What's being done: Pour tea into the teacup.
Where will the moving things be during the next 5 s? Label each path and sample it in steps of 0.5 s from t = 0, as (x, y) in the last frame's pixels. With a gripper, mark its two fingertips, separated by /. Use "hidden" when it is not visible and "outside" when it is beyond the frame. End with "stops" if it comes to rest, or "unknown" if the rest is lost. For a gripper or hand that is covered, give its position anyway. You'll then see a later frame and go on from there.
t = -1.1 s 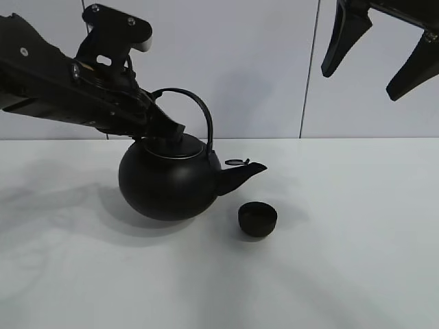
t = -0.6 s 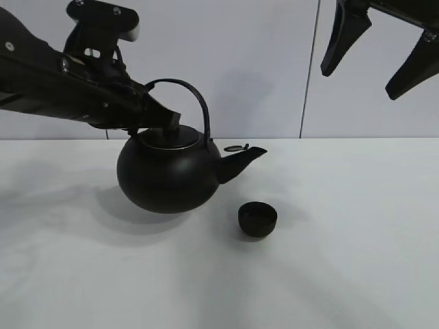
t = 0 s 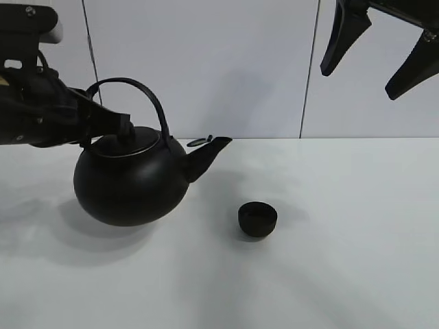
black teapot: (136, 169) (125, 187) (125, 201) (125, 214) (125, 228) (115, 232) stops
left gripper: (129, 125)/(117, 117) (118, 149)/(99, 133) (116, 165)/(99, 146) (113, 180)/(98, 158) (111, 195)/(97, 171) (103, 200)/(93, 171) (97, 199)/(92, 172) (91, 198)/(91, 173) (53, 206)/(64, 179) (65, 164)/(76, 146) (114, 106)/(114, 89)

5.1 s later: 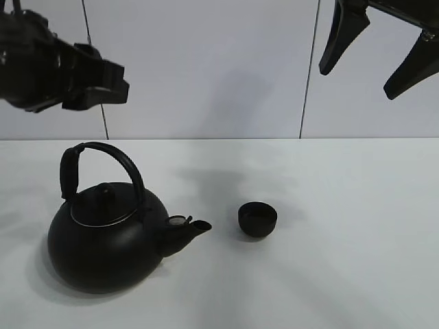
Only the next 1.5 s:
left gripper: (128, 93)/(123, 74) (124, 96)/(142, 85) (119, 97)/(151, 86) (116, 94)/(148, 80)

